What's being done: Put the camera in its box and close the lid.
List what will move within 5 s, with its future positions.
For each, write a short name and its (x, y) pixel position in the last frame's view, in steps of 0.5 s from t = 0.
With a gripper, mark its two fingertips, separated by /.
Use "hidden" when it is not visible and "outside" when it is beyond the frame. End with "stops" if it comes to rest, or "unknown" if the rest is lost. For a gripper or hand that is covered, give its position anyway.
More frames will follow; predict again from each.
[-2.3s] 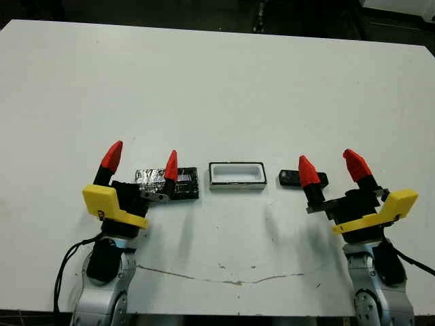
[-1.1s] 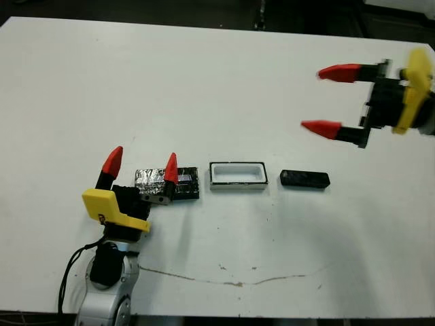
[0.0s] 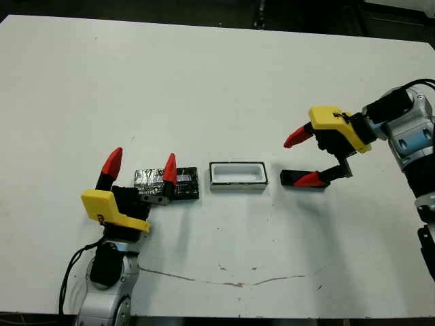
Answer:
small black camera: (304, 179) (304, 179) (304, 179) (303, 177) (297, 143) (267, 141) (240, 149) (238, 155) (239, 160) (241, 167) (241, 170)
right gripper: (294, 185)/(284, 146) (294, 193)/(285, 157) (290, 194)/(283, 167) (285, 186)/(283, 168) (277, 147)/(281, 131) (248, 144)/(253, 127) (221, 151)/(224, 134) (220, 159)/(222, 142) (220, 164)/(222, 147) (222, 173)/(224, 156) (222, 176)/(223, 160)

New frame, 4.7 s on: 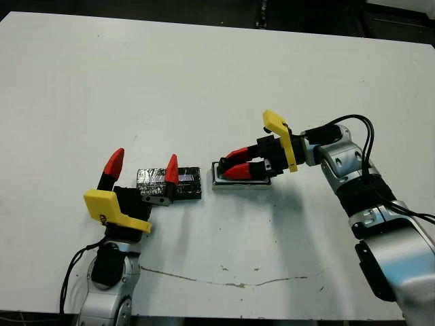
left gripper: (122, 148)/(175, 154) (122, 148)/(175, 154) (123, 148)/(176, 155) (125, 149)/(176, 155) (113, 135)/(168, 149) (136, 95)/(168, 146) (164, 119)/(171, 173) (172, 147)/(172, 195) (170, 156)/(169, 202) (169, 163)/(169, 201) (169, 166)/(173, 196)
right gripper: (222, 175)/(224, 159) (222, 177)/(223, 161) (233, 171)/(233, 144) (244, 164)/(243, 127) (273, 124)/(296, 91) (307, 164)/(326, 151) (317, 173)/(325, 169) stops

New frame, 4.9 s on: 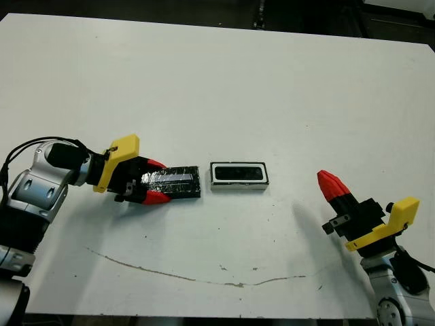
small black camera: (239, 173) (239, 173) (239, 173) (239, 173) (241, 174) (243, 174) (245, 175) (248, 175) hidden hidden hidden
shiny black box lid: (169, 183) (176, 164) (197, 158) (208, 160) (217, 169) (224, 172) (232, 173) (239, 173) (253, 175) stops
left gripper: (168, 169)/(171, 200) (171, 151)/(181, 181) (190, 147)/(200, 175) (202, 148)/(211, 177) (209, 157)/(217, 185) (217, 159)/(225, 188) (226, 160)/(234, 190) (234, 160)/(241, 191) (249, 160)/(256, 192) (255, 158)/(261, 194) (254, 156)/(260, 194)
right gripper: (318, 173)/(322, 170) (317, 172)/(322, 170) (315, 174)/(319, 171) (315, 175)/(319, 172) (313, 175)/(317, 173) (313, 177)/(317, 175) (314, 176)/(318, 174) (316, 175)/(320, 173) (335, 167)/(339, 165) (345, 162)/(350, 160) (344, 164)/(348, 162)

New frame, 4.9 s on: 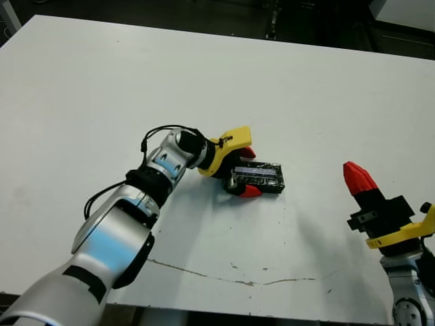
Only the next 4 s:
shiny black box lid: (256, 177) (245, 176) (238, 175) stops
left gripper: (256, 157)/(262, 194) (247, 153)/(251, 193) (203, 151)/(210, 189) (160, 136)/(171, 172) (212, 111)/(232, 130) (235, 122)/(251, 134) (245, 143)/(253, 149) (233, 134)/(237, 137) (196, 90)/(200, 93)
right gripper: (344, 164)/(349, 162) (342, 165)/(347, 163) (338, 166)/(342, 164) (336, 166)/(341, 164) (335, 165)/(339, 163) (334, 164)/(339, 162) (334, 164)/(339, 162) (333, 159)/(338, 157) (331, 148)/(336, 145)

